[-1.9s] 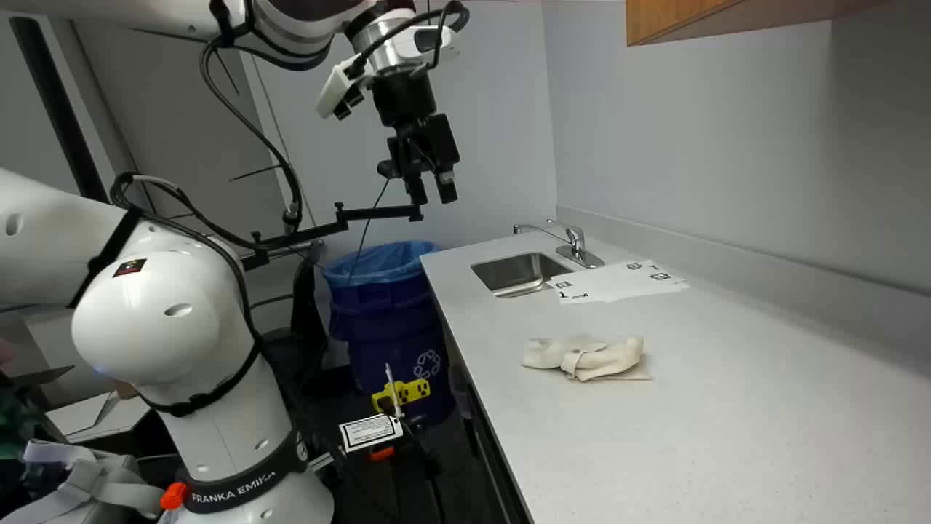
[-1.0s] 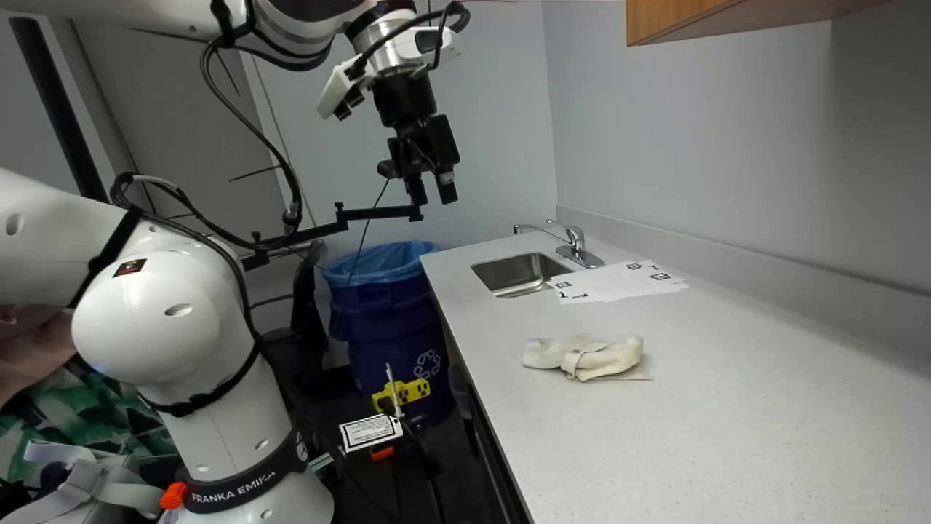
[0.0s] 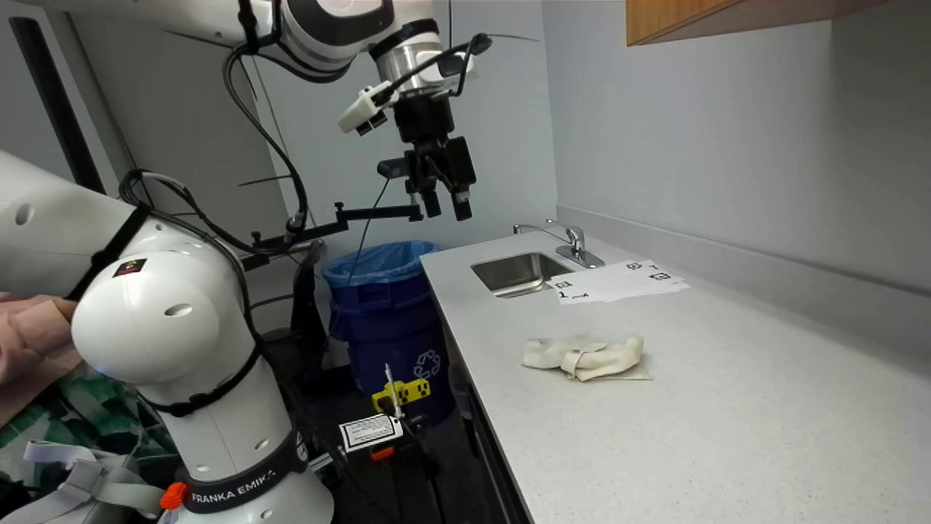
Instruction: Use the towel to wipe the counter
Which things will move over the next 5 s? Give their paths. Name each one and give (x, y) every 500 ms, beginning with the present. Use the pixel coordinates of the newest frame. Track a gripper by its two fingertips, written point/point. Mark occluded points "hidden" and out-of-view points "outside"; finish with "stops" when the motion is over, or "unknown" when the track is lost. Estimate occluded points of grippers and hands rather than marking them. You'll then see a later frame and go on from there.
cream cloth towel: (588, 358) (588, 358) (588, 358) (588, 358) (588, 358) (588, 358) (588, 358) (588, 358) (588, 358) (594, 355) (615, 328)
gripper: (465, 218)/(437, 216) (489, 256)/(461, 247) (519, 300)/(490, 285) (535, 311)/(505, 295) (542, 317)/(512, 301) (577, 333)/(543, 317) (603, 344)/(568, 328) (608, 357)/(577, 338) (605, 361)/(588, 349) (605, 349)/(603, 347) (623, 298)/(621, 297)

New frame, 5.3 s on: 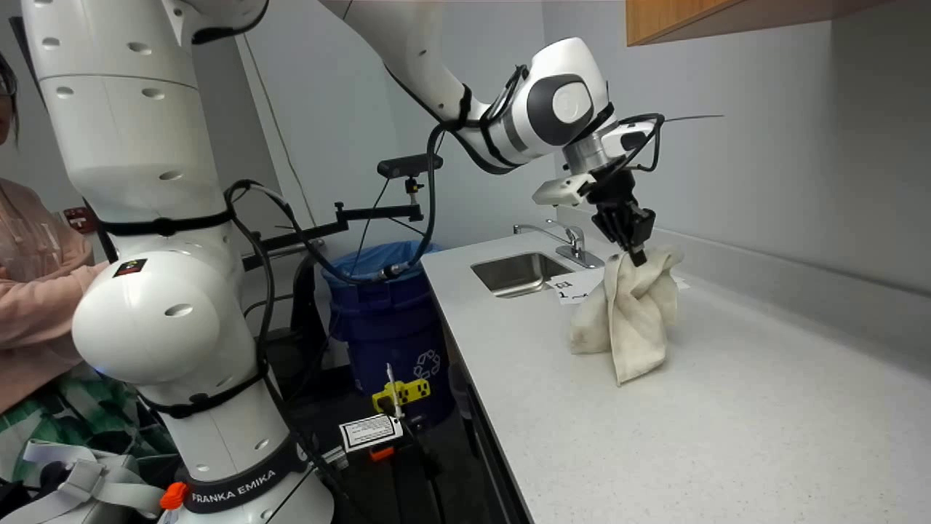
cream cloth towel: (628, 311) (619, 295) (593, 312) (592, 322) stops
gripper: (640, 264)/(638, 264) (629, 246)/(627, 246) (594, 262)/(582, 260) (597, 263)/(568, 254) (589, 286)/(560, 273) (596, 316)/(567, 298) (604, 320)/(574, 302) (616, 300)/(582, 286) (612, 299)/(579, 283) (603, 304)/(587, 295) (603, 294)/(601, 293)

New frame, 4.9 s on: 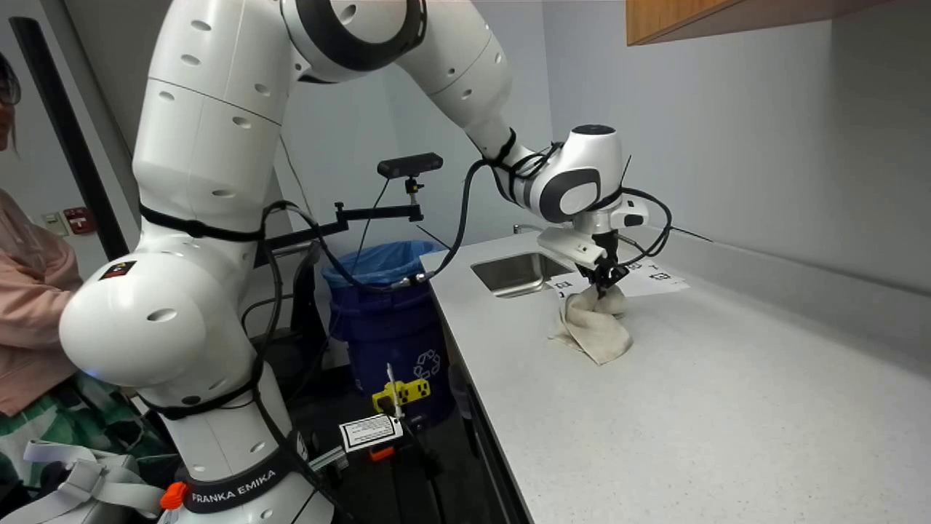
cream cloth towel: (595, 322) (624, 302) (662, 269) (630, 273) (606, 295) (588, 317) stops
gripper: (601, 296)/(599, 295) (636, 270)/(634, 269) (661, 222)/(659, 222) (635, 223)/(633, 224) (585, 270)/(581, 270) (577, 278)/(553, 272) (580, 277)/(546, 267) (599, 290)/(569, 275) (611, 298)/(589, 279) (617, 303)/(605, 278) (618, 310)/(613, 292)

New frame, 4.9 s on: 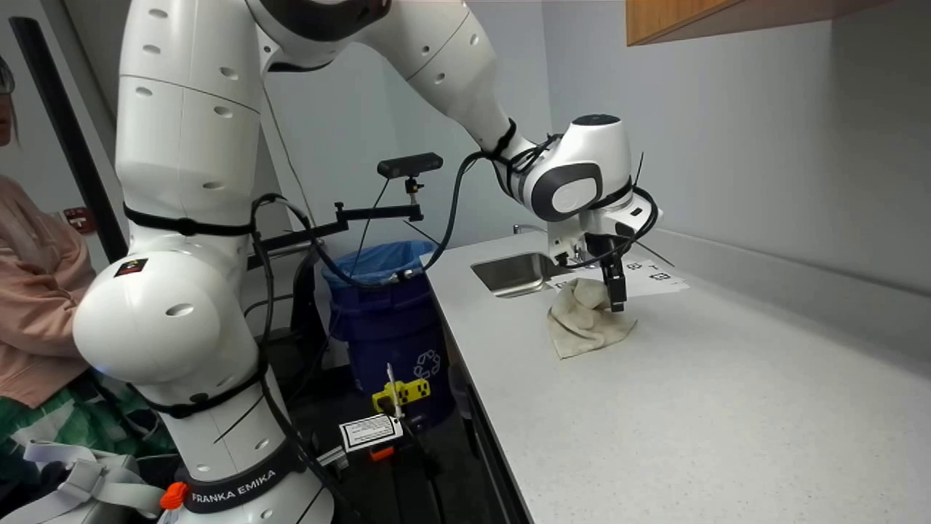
gripper: (617, 310)/(611, 287) (621, 306)/(619, 299) (610, 282)/(610, 282) (572, 282)/(571, 281) (545, 317)/(542, 312) (564, 324)/(548, 312) (581, 289)/(558, 280) (580, 267)/(561, 260) (566, 268)/(561, 265) (553, 280)/(553, 279) (547, 301)/(547, 300)

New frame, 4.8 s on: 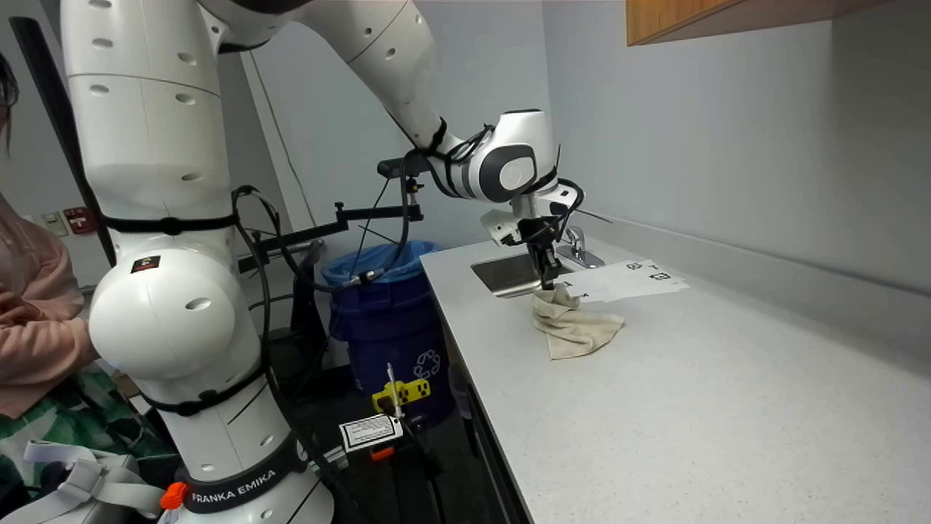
cream cloth towel: (573, 323) (577, 328) (583, 329) (596, 327) (610, 326) (636, 327) (654, 326) (624, 314) (579, 314) (541, 323) (527, 329)
gripper: (549, 291)/(549, 291) (551, 316)/(550, 315) (564, 331)/(564, 330) (572, 331)/(571, 330) (596, 331)/(596, 331) (636, 337)/(636, 337) (650, 331)/(650, 331) (615, 317)/(615, 317) (565, 318)/(564, 318) (521, 327)/(521, 327) (512, 334)/(512, 334)

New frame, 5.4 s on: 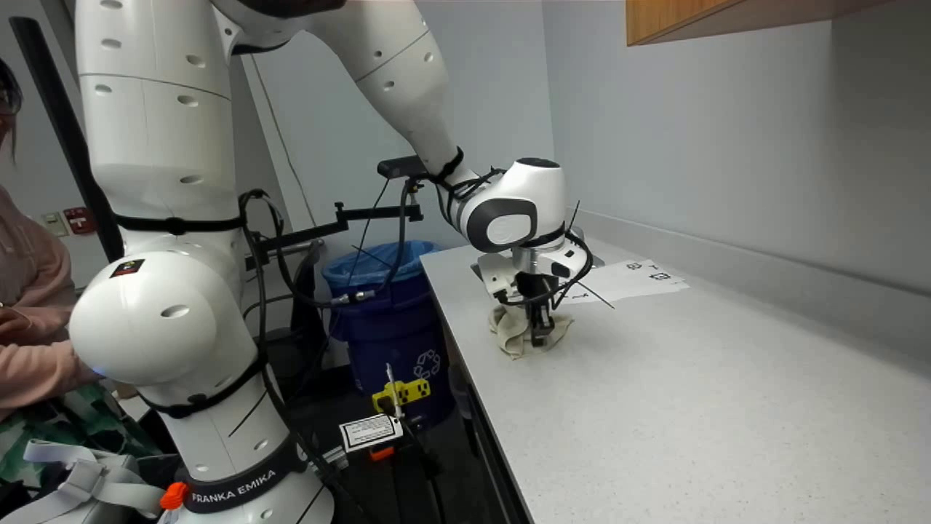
cream cloth towel: (527, 330) (527, 329) (527, 329) (527, 329) (527, 329) (528, 332) (547, 332) (579, 334) (610, 335) (605, 329) (600, 323)
gripper: (538, 344)/(537, 344) (554, 332)/(554, 332) (549, 298)/(549, 298) (525, 286)/(525, 285) (504, 305)/(504, 305) (505, 324)/(505, 323) (524, 330)/(524, 329) (558, 332)/(558, 331) (603, 337)/(603, 337) (638, 339)/(638, 338) (604, 323)/(603, 323)

